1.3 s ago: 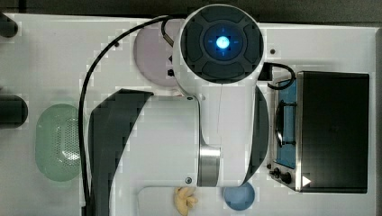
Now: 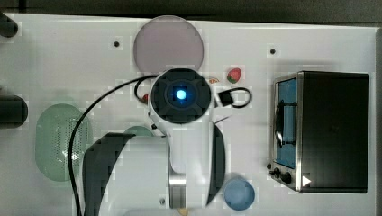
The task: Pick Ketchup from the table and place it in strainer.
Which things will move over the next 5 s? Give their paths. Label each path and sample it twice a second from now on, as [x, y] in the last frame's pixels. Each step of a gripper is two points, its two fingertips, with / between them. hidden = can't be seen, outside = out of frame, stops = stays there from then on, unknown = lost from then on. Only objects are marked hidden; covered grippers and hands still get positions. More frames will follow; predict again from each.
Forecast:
red ketchup bottle: hidden hidden [180, 121] [181, 119] [182, 117] [183, 116] [160, 115] [119, 114] [72, 137] [56, 142] [66, 142]
gripper: [198, 134]/[166, 121] [199, 130]/[168, 130] [199, 129]/[171, 132] [197, 134]/[172, 137] [194, 134]/[171, 137] [192, 133]/[175, 136] [188, 129]/[166, 133] [129, 128]/[102, 130] [64, 163]/[39, 165] [54, 163]/[30, 164] [74, 161]/[45, 159]

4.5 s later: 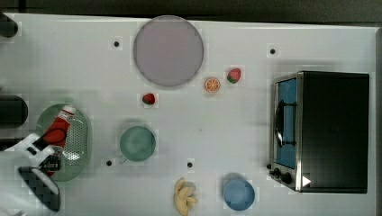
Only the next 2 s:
red ketchup bottle: [56, 142] [65, 142] stops
gripper: [54, 163]/[29, 164] [74, 161]/[44, 159] [71, 144]/[38, 141] [121, 121]/[88, 106] [214, 139]/[188, 108]

